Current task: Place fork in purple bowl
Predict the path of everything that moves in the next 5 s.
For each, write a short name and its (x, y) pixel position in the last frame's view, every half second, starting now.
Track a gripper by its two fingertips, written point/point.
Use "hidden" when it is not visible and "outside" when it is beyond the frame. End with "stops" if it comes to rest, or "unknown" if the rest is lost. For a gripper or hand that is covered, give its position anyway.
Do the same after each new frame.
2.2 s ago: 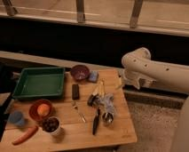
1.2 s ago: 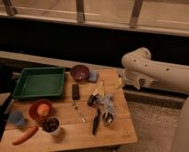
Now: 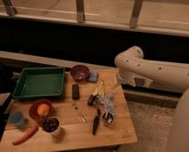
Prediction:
robot's right gripper: (115, 87)/(135, 85) (96, 87)/(114, 81) (83, 93)/(100, 83) (81, 95)/(98, 85) (73, 103)/(88, 92) (73, 103)/(87, 93) (69, 105)/(84, 95) (71, 106)/(86, 97) (71, 105)/(86, 97) (72, 105)/(84, 99) (76, 103)/(79, 101)

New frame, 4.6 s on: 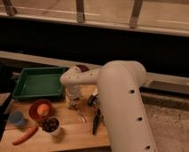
silver fork: (79, 113) (78, 114) (75, 115) (76, 112) (79, 96) (83, 78) (85, 62) (85, 59) (85, 64) (82, 70) (82, 71)
robot's right gripper: (72, 105)/(83, 100) (77, 102)/(78, 101) (76, 102)/(77, 102) (78, 100)/(79, 99) (81, 88)/(82, 87) (86, 74)/(87, 74) (88, 60)/(89, 59) (88, 51)/(89, 51) (88, 58)/(89, 58) (85, 62)/(90, 62) (85, 63)/(91, 62)

